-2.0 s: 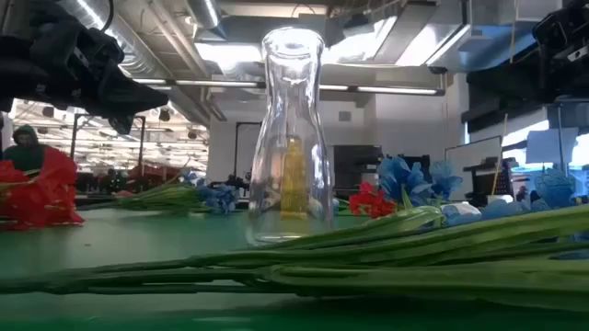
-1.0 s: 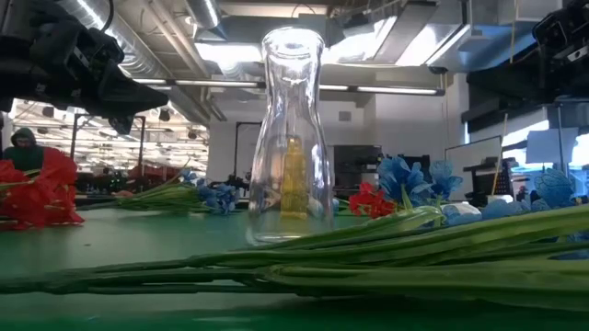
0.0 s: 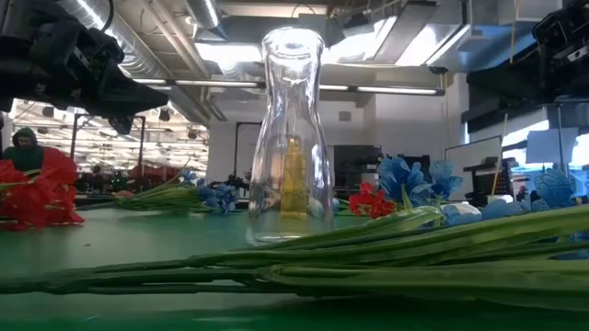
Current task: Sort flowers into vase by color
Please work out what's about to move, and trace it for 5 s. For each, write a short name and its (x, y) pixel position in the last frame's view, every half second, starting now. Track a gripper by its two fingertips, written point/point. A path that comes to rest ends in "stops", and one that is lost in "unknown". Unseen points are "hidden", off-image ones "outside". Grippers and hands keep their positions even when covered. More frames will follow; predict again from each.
robot's right gripper: (468, 83)/(468, 83) (468, 83)/(468, 83) (468, 83)/(468, 83) (475, 39)/(475, 39) (459, 55)/(459, 55) (501, 139)/(503, 146) (499, 187)/(526, 190) (488, 199)/(522, 203) (495, 221)/(527, 225) (485, 202)/(488, 203) (412, 80)/(413, 80)

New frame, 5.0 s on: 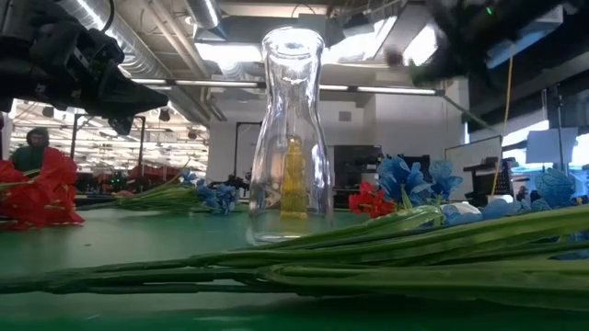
pink tulip: (438, 90) hidden hidden (301, 28) (306, 56) (310, 83) (300, 115) stops
white tulip: hidden hidden hidden hidden hidden hidden hidden hidden (344, 213) (347, 204) (357, 165)
robot's right gripper: (412, 80)/(413, 80) outside (302, 11)/(302, 12) (289, 42)/(290, 44) (286, 71)/(292, 83) (326, 54)/(328, 67) (335, 147)/(341, 146) (331, 202)/(337, 199) (336, 214)/(339, 211) (341, 211)/(342, 210) (359, 153)/(359, 153)

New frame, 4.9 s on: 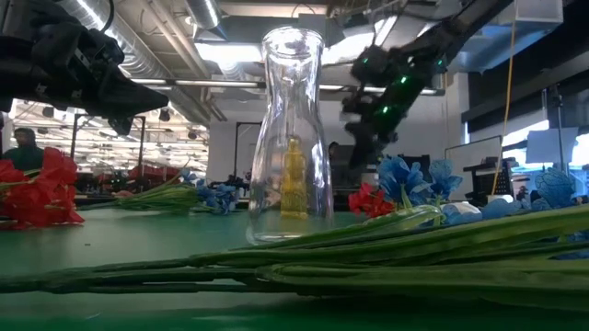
robot's left gripper: (165, 100)/(165, 100) (165, 100)/(165, 100) (165, 100)/(165, 100) (165, 100)/(165, 100) (165, 100)/(165, 100) (166, 99)/(166, 99) (168, 68)/(168, 68) (160, 26)/(160, 26) outside outside outside
robot's right gripper: (352, 165)/(352, 165) (375, 84)/(375, 84) outside outside outside outside outside outside outside outside outside

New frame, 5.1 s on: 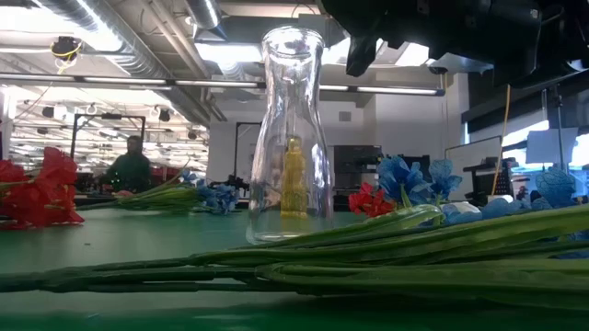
clear glass vase: (292, 140) (292, 140) (292, 140) (290, 140) (285, 142) (283, 143) (283, 143) (282, 143) (270, 154) (252, 172) (234, 190)
white tulip: hidden hidden hidden (296, 8) (277, 20) (273, 43) (268, 50) (269, 57) (254, 88) (225, 135) (197, 182)
robot's left gripper: outside outside outside outside outside (278, 9)/outside outside (217, 40)/(211, 7) (168, 96)/(165, 87) (214, 33)/outside (211, 31)/outside
robot's right gripper: outside outside outside/(299, 12) (365, 1)/(357, 34) (376, 25)/(370, 49) (385, 42)/(382, 60) (404, 31)/(400, 51) (410, 47)/(407, 64) (443, 131)/(446, 134) (441, 143)/(446, 144) (436, 139)/(441, 141)

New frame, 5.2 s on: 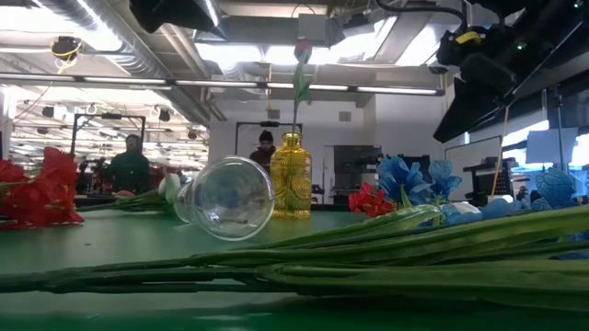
clear glass vase: (226, 198) (228, 198) (230, 198) (232, 199) (233, 198) (234, 198) (235, 198) (235, 199) (237, 199) (241, 199) (251, 198)
robot's left gripper: (210, 25)/outside (211, 65)/(206, 29) (172, 136)/(187, 105) (161, 166)/(185, 141) (170, 192)/(186, 177) (185, 197)/(194, 189) (213, 174)/(215, 163) (214, 158)/(210, 137) (199, 167)/(196, 147) (207, 173)/(205, 155) (209, 201)/(207, 182)
robot's right gripper: (435, 138)/(440, 140) (429, 133)/(434, 137) (422, 127)/(428, 132) (389, 63)/(387, 86) (380, 105)/(376, 122) (377, 104)/(373, 120) (378, 105)/(374, 121) (376, 106)/(373, 121) (373, 102)/(370, 117) stops

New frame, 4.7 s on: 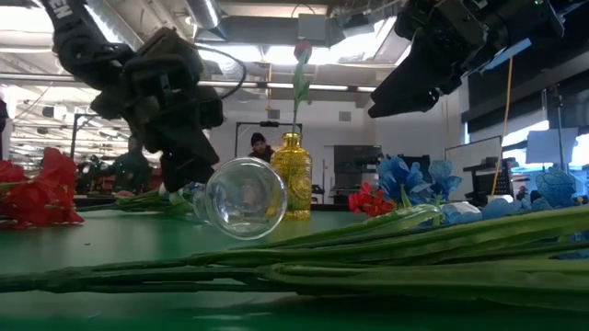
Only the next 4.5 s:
clear glass vase: (242, 199) (258, 198) (268, 198) (269, 198) (271, 198) (257, 198) (253, 198) (264, 197) (280, 197) (296, 197)
white tulip: (187, 200) (191, 203) (194, 204) (196, 204) (197, 203) (197, 203) (196, 203) (198, 204) (201, 205) (204, 206)
robot's left gripper: (217, 178)/(215, 160) (216, 195)/(213, 176) (222, 179)/(222, 178) (243, 165)/(243, 165) (254, 134)/(254, 134) (228, 73)/(228, 73) (191, 58)/(191, 58) (177, 76)/(176, 59) (168, 93)/(165, 76) (160, 97)/(155, 83)
robot's right gripper: (371, 101)/(370, 116) (372, 102)/(370, 117) (371, 103)/(370, 117) (372, 104)/(371, 118) (373, 99)/(371, 117) (351, 62)/(353, 95) (300, 98)/(313, 130) (244, 145)/(276, 172) (216, 202)/(259, 218) (237, 217)/(265, 224)

